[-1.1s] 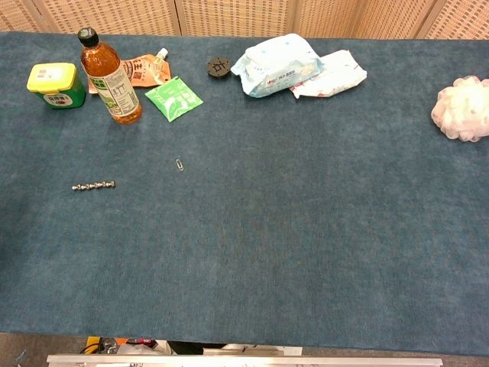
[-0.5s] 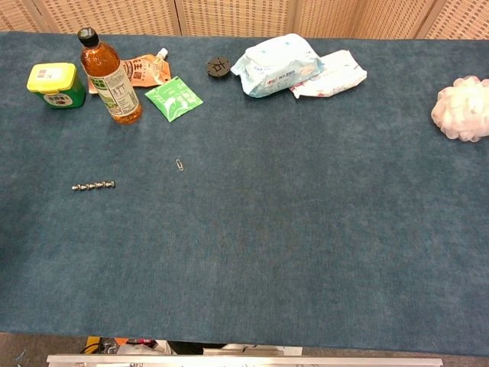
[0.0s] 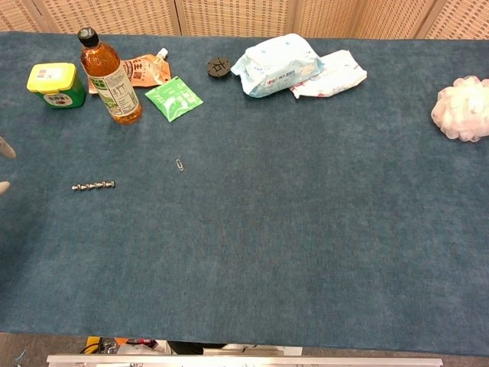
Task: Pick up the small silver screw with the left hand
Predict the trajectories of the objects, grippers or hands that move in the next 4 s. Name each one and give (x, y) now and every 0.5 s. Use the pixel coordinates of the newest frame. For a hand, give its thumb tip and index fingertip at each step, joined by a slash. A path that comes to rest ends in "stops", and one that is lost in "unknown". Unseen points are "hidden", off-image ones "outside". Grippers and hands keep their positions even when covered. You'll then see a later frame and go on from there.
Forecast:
small silver metal screw: (94, 186) (94, 186) (94, 186) (94, 186) (94, 186) (94, 186) (95, 184) (98, 180) (116, 167)
left robot hand: (8, 184)/(14, 156) (56, 194)/(60, 172) (73, 196)/(74, 175) (82, 196)/(80, 178) (84, 195)/(83, 181) (83, 192)/(83, 182) (84, 190)/(83, 183) (87, 184)/(86, 177) (104, 168)/(103, 160)

